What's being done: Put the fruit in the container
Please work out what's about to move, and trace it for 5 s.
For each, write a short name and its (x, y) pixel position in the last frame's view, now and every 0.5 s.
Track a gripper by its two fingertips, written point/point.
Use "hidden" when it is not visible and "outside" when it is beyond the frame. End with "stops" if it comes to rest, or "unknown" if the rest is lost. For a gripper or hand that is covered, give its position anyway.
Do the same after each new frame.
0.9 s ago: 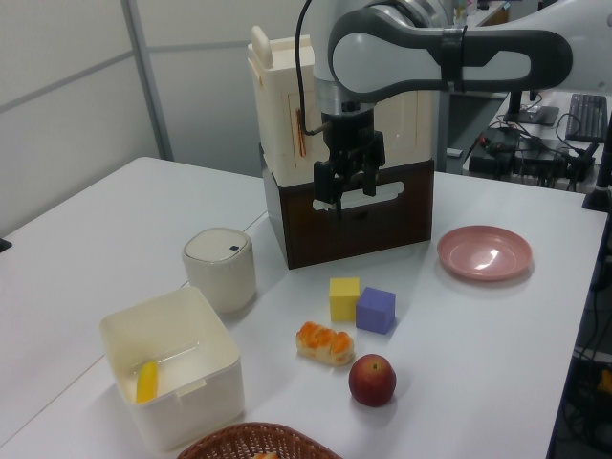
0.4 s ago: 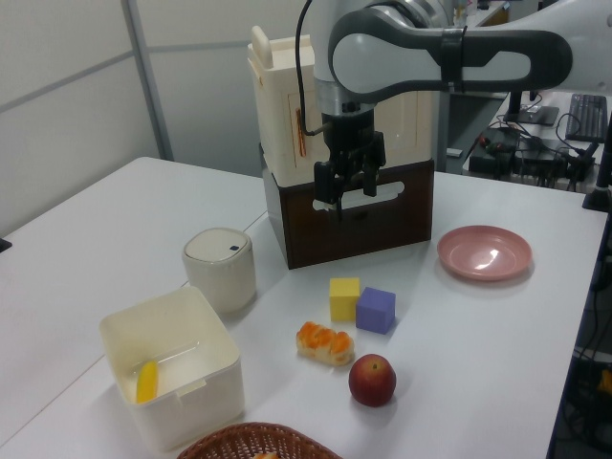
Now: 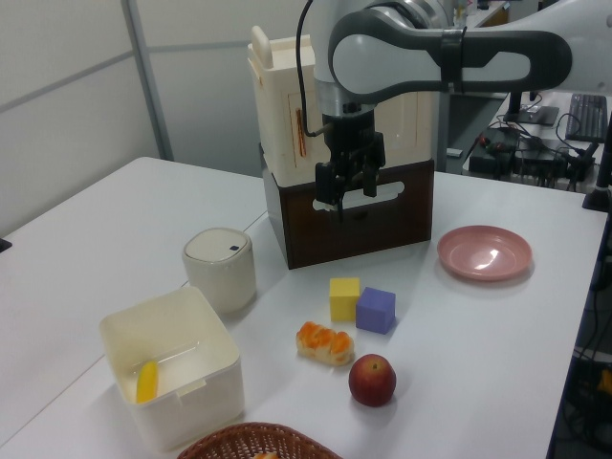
red apple: (372, 380) (372, 380) (372, 380) (372, 380) (372, 380) (372, 380) (365, 374) (314, 327) (230, 296) (180, 322) (199, 380)
gripper: (369, 197)/(338, 220) (370, 200)/(346, 225) (378, 246)/(356, 273) (380, 302)/(360, 330) (388, 344)/(370, 375) (391, 361)/(374, 393) (387, 363)/(373, 389) (335, 312)/(320, 341) (256, 288)/(234, 314) (203, 312)/(180, 340) (206, 307)/(177, 340)

